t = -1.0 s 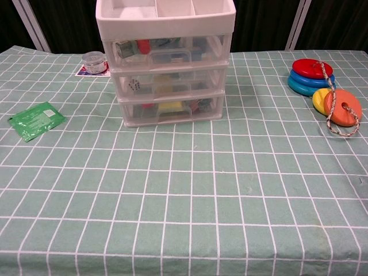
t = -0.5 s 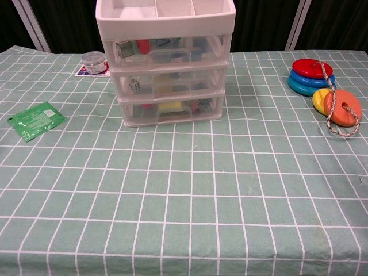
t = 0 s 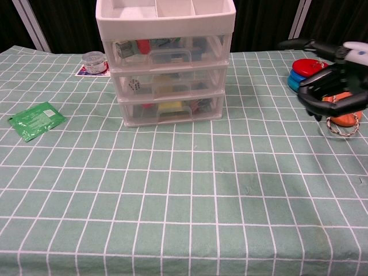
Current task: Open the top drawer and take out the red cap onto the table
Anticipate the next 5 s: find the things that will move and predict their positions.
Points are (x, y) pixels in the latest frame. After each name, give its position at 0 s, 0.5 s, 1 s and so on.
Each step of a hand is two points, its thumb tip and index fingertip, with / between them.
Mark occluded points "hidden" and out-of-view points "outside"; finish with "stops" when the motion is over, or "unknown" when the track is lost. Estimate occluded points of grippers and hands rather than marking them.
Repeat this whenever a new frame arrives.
red cap: (143, 46) (143, 46) (142, 45) (139, 45) (136, 51) (137, 54) (136, 55) (136, 57) (135, 65) (137, 77) (137, 79)
clear plastic top drawer: (168, 48) (168, 48) (166, 48) (162, 48) (162, 54) (162, 58) (163, 60) (163, 61) (165, 70) (168, 79) (169, 81)
white plastic drawer cabinet: (168, 57) (168, 57) (166, 57) (162, 57) (161, 62) stops
black and silver robot hand: (299, 93)/(278, 45) (187, 86)/(177, 60) (157, 78)/(150, 57) (156, 77)/(145, 58) (161, 85)/(145, 66) (172, 113)/(153, 79) (191, 105)/(162, 57) (201, 80)/(174, 48) (205, 93)/(174, 71) (222, 112)/(177, 60) (210, 49)/(161, 1)

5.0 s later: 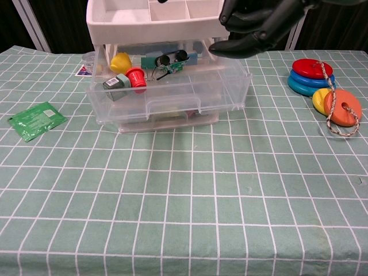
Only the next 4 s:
red cap: (137, 79) (137, 81) (137, 80) (137, 73) (152, 51) (241, 93) (237, 174) (199, 185) (203, 183)
black and silver robot hand: (210, 49)/(161, 1) (158, 83)/(125, 56) (156, 93)/(130, 69) (146, 85)/(129, 62) (164, 65)/(143, 39) (253, 108)/(228, 82) (254, 179)/(228, 159) (235, 174)/(195, 135) outside

